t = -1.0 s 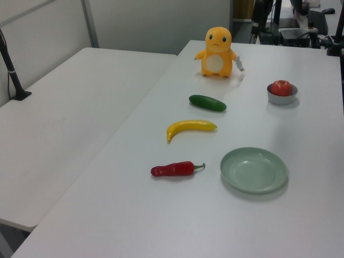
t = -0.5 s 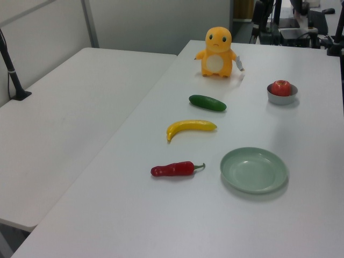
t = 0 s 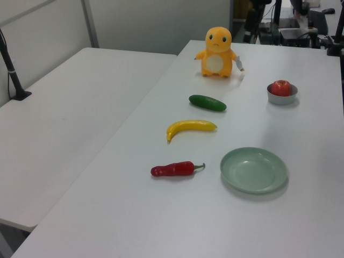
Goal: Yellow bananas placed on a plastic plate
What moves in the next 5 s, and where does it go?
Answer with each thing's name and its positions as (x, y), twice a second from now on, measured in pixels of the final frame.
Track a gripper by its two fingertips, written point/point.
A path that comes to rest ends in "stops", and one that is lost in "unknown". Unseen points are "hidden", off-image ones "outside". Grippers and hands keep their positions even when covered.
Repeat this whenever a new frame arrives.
yellow banana: (190, 127) (190, 127) (190, 127) (190, 127) (190, 127) (188, 126) (186, 114) (201, 93) (240, 103) (251, 136) (254, 158)
gripper: (251, 36)/(245, 43) (215, 57)/(210, 66) (197, 92)/(191, 104) (195, 111)/(189, 124) (196, 118)/(191, 132) (194, 126)/(192, 130) (191, 117)/(189, 122) (207, 93)/(205, 97) (247, 103)/(245, 107) (265, 133)/(260, 138) (266, 165)/(261, 170)

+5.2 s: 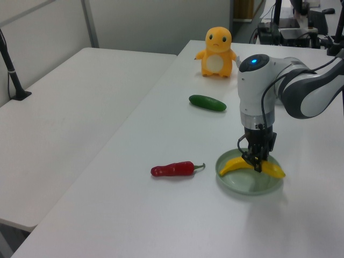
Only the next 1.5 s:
gripper: (265, 167)/(260, 172) (271, 159)/(256, 174) (273, 112)/(253, 127) (283, 52)/(261, 64)

